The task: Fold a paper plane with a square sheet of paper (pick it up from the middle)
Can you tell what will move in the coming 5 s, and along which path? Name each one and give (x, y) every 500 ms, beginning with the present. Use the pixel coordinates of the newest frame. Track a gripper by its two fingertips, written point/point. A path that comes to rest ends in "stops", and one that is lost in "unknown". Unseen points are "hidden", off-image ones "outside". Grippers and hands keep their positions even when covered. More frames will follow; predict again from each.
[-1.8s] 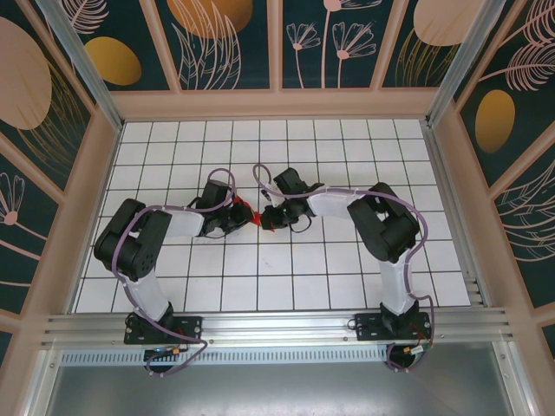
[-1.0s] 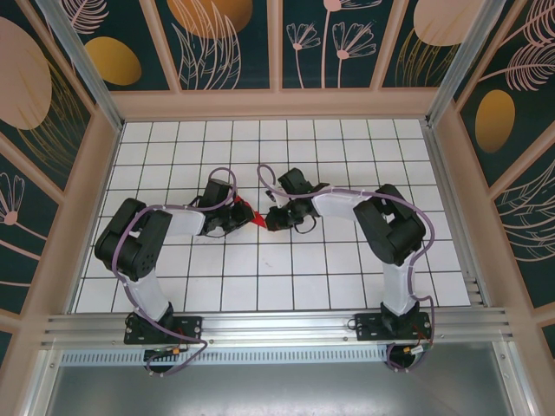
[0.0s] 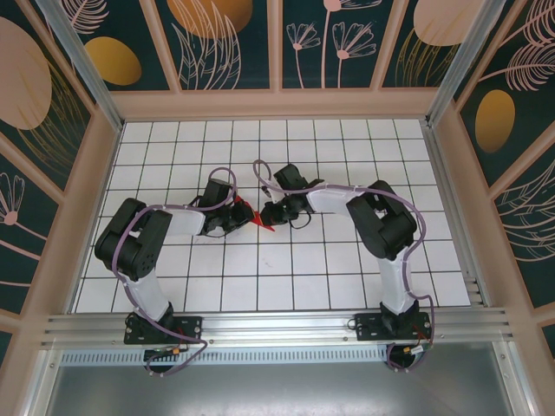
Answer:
robot's left gripper: (251, 217)/(252, 216) (250, 216)/(253, 215) (239, 206)/(242, 204) (237, 203)/(240, 201) (224, 197)/(227, 195) (222, 196)/(226, 193) (223, 191)/(227, 189) (242, 207)/(243, 206) stops
robot's right gripper: (263, 222)/(264, 222) (264, 224)/(266, 223) (264, 223)/(266, 223) (264, 221)/(266, 221) (264, 221)/(266, 221) (264, 221)/(266, 221) (264, 221)/(266, 221) (264, 221)/(266, 220) (259, 212)/(260, 212) (252, 217)/(252, 217) (256, 221)/(257, 221)

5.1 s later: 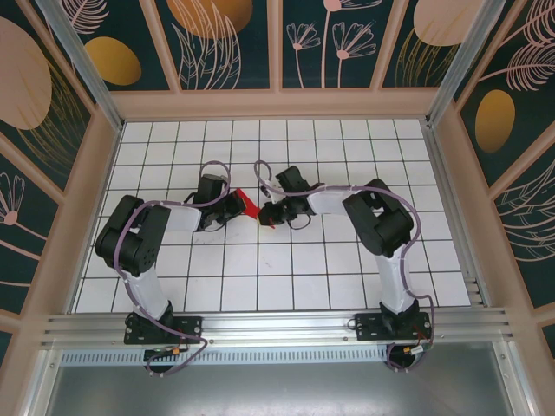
red folded paper: (245, 205) (245, 205) (245, 205) (246, 205) (247, 207) (247, 208) (253, 206) (268, 198) (273, 209) (275, 218) (275, 218)
robot's left gripper: (242, 206)/(242, 206) (243, 206)/(244, 205) (230, 190)/(241, 185) (229, 189)/(249, 184) (231, 198)/(244, 196) (232, 206)/(243, 202) (240, 202)/(240, 202) (257, 188)/(257, 188) (270, 203)/(270, 203) (266, 211)/(266, 211) (266, 213)/(266, 213)
robot's right gripper: (260, 222)/(261, 222) (274, 232)/(275, 232) (283, 207)/(297, 205) (298, 211)/(324, 209) (299, 209)/(326, 207) (300, 208)/(327, 207) (301, 208)/(326, 207) (305, 200)/(328, 202) (291, 199)/(302, 201) (276, 209)/(281, 209) (274, 214)/(281, 215)

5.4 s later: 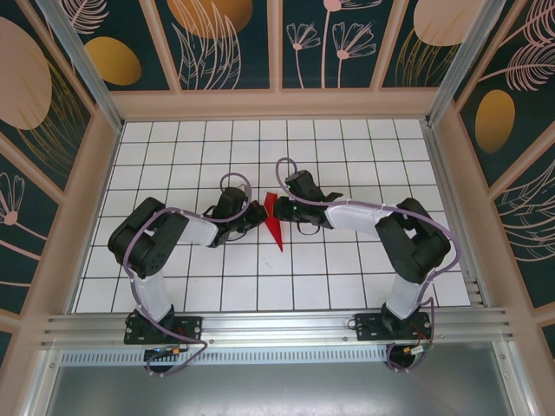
robot's left gripper: (266, 213)/(266, 213) (265, 213)/(265, 213) (265, 213)/(265, 213) (265, 213)/(265, 213) (265, 213)/(265, 213) (265, 213)/(265, 213) (265, 213)/(265, 213) (265, 213)/(265, 213) (263, 213)/(264, 213) (262, 214)/(263, 214) (237, 210)/(244, 204)
robot's right gripper: (276, 210)/(283, 211) (281, 212)/(288, 213) (286, 214)/(293, 214) (285, 213)/(292, 213) (273, 215)/(280, 215) (274, 223)/(282, 223) (269, 227)/(281, 226) (274, 227)/(282, 226) stops

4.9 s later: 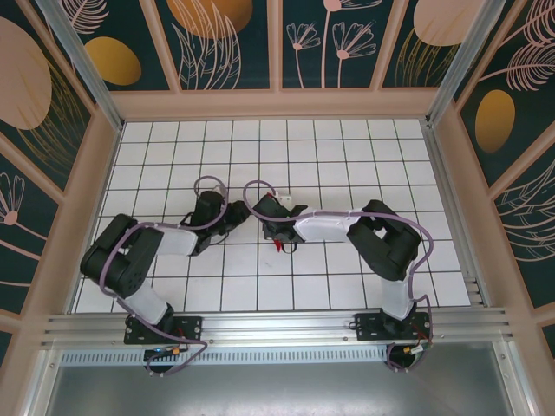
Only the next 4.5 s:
red folded paper: (275, 220) (273, 201) (270, 181) (266, 170) stops
robot's left gripper: (243, 213)/(249, 208) (219, 213)/(235, 201) (193, 211)/(216, 196) (189, 214)/(213, 200) (189, 215)/(213, 201) (180, 206)/(207, 192) (139, 201)/(169, 186) (136, 204)/(167, 194) (143, 195)/(174, 188) (145, 193)/(176, 186)
robot's right gripper: (275, 227)/(279, 227) (276, 227)/(277, 227) (274, 193)/(275, 193) (270, 180)/(272, 180) (267, 178)/(272, 178) (267, 146)/(289, 148) (367, 159)/(396, 171) (392, 182)/(419, 196) (378, 183)/(407, 190) (376, 186)/(405, 191)

